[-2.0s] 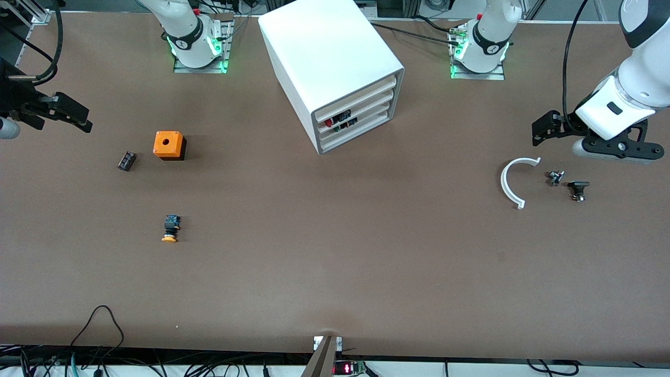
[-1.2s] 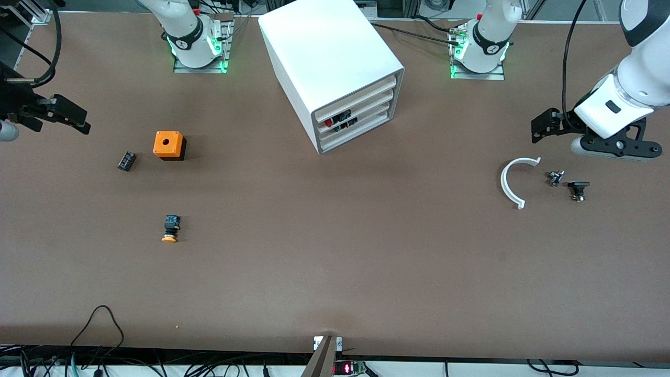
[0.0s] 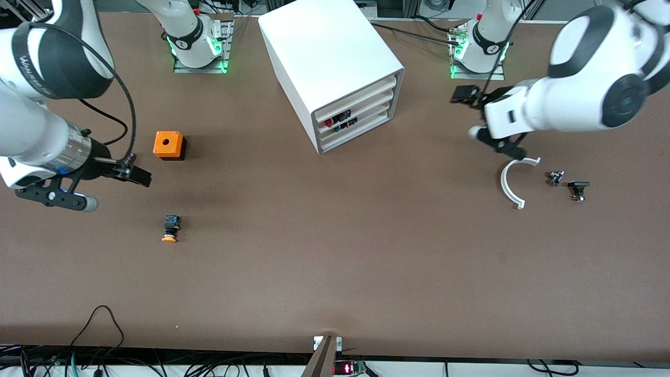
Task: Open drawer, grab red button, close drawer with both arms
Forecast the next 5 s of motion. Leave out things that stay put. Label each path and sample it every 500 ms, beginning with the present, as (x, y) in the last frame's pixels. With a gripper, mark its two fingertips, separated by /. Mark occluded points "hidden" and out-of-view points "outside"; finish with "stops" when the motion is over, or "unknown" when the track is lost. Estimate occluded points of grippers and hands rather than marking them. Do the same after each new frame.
red push button: (338, 118) (338, 118) (338, 118) (338, 118) (338, 118) (338, 118) (345, 129) (353, 142) (360, 154) (367, 166) (367, 168)
white drawer: (339, 82) (339, 82) (339, 82) (339, 82) (339, 82) (339, 82) (346, 93) (354, 106) (362, 117) (369, 129) (370, 130)
robot's left gripper: (455, 98)/(483, 114) (395, 112)/(412, 131) (381, 109)/(387, 125) (375, 111)/(377, 123) (364, 105)/(365, 113) (363, 104)/(363, 106) (367, 112)/(367, 114) (385, 137)/(386, 139) (394, 150)/(395, 152) (395, 150)/(398, 160) (421, 146)/(433, 161)
robot's right gripper: (110, 173)/(146, 182) (149, 180)/(183, 195) (183, 174)/(214, 193) (207, 176)/(235, 198) (223, 174)/(247, 201) (244, 178)/(263, 207) (265, 177)/(282, 207) (295, 176)/(311, 206) (328, 173)/(340, 203) (353, 164)/(366, 192) (361, 156)/(376, 182)

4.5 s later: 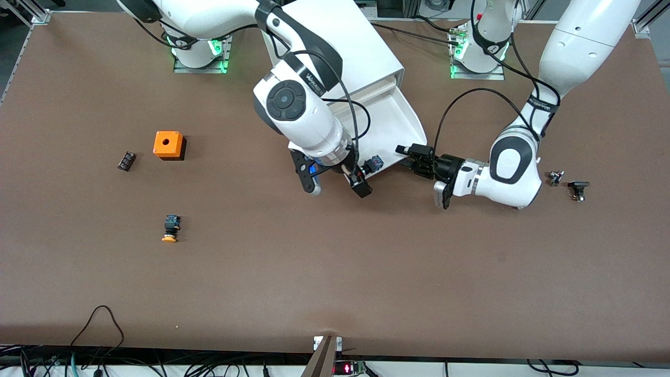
red push button: (367, 168) (367, 168) (367, 168) (365, 168) (363, 168) (341, 182) (290, 201) (238, 217) (201, 227) (194, 230) (200, 228)
white drawer: (370, 130) (370, 130) (370, 130) (370, 130) (370, 130) (370, 130) (370, 130) (370, 130) (365, 123) (354, 107) (345, 92)
robot's left gripper: (396, 150)/(399, 161) (424, 146)/(438, 161) (456, 150)/(480, 167) (502, 170)/(539, 189) (500, 173)/(539, 190) (465, 188)/(501, 188) (417, 187)/(446, 179) (393, 179)/(418, 167) (383, 171)/(408, 158) (361, 144)/(386, 132) (355, 130)/(381, 119)
robot's right gripper: (355, 163)/(368, 191) (361, 156)/(376, 181) (363, 151)/(378, 176) (370, 159)/(377, 170) (370, 159)/(376, 170) (352, 171)/(362, 180) (287, 191)/(300, 196) (236, 201)/(251, 203) (192, 221)/(205, 221) (193, 223)/(205, 223) (193, 224)/(212, 224)

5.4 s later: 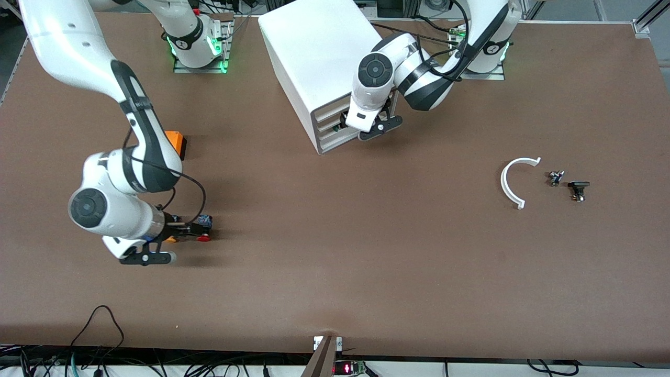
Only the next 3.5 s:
robot's left gripper: (351, 123)/(376, 112) (351, 122)/(377, 111) (370, 139)/(399, 130) (419, 141)/(455, 139) (477, 138)/(520, 143) (537, 144)/(578, 154) (542, 132)/(585, 140) (538, 131)/(580, 138)
robot's right gripper: (169, 233)/(198, 233) (124, 234)/(159, 233) (87, 199)/(127, 199) (54, 154)/(95, 156) (46, 113)/(89, 116) stops

